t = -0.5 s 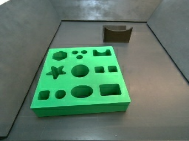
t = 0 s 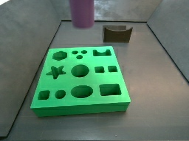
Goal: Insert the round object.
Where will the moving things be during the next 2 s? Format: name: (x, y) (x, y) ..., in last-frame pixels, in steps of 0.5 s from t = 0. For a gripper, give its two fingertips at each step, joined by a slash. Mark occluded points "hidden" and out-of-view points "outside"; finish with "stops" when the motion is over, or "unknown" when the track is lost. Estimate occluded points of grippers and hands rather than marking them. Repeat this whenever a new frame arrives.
purple cylinder: (82, 4) (75, 30) (75, 48) (76, 55) (78, 63)
robot gripper: outside (62, 31)/(87, 31) (63, 49)/(86, 49) (65, 56)/(87, 56) (67, 64)/(89, 65)

